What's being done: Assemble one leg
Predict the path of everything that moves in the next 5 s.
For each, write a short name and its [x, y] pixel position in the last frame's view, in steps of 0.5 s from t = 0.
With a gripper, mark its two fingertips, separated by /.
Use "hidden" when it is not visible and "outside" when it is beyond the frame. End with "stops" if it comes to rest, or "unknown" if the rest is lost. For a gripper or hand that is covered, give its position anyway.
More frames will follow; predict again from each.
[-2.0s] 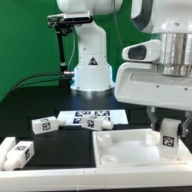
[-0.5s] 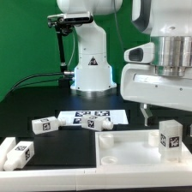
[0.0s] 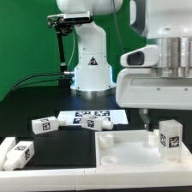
gripper: [153, 131]/[190, 133] [157, 133]/outside [166, 133]/[182, 133] [165, 132]/[178, 135] [167, 132]/[174, 136] [160, 133]/outside [156, 135]/outside [161, 137]/[185, 136] [165, 135]/[180, 138] [169, 136]/[177, 140] [155, 136]/[187, 140]

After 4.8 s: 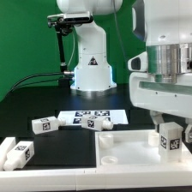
white table leg with tags: [171, 142] [171, 142] [171, 142] [171, 142] [170, 143] [170, 143] [170, 143] [170, 143] [166, 143] [164, 143] [166, 143]
white square tabletop: [143, 149] [143, 149] [143, 149] [143, 149] [143, 149] [143, 149] [143, 149] [143, 149] [140, 149] [138, 149] [139, 149]
gripper: [169, 135]/[180, 139] [152, 138]/[187, 140] [155, 135]/[189, 132] [163, 135]/[179, 135] [159, 133]/[173, 136] [162, 132]/[167, 137] [154, 130]/[180, 138] [147, 133]/[183, 137] [144, 136]/[180, 136] [154, 135]/[170, 136] [159, 134]/[171, 138]

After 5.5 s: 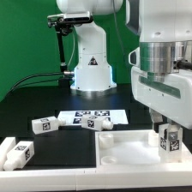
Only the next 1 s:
gripper: [161, 133]/[169, 139] [165, 132]/[165, 138] [165, 132]/[163, 137]

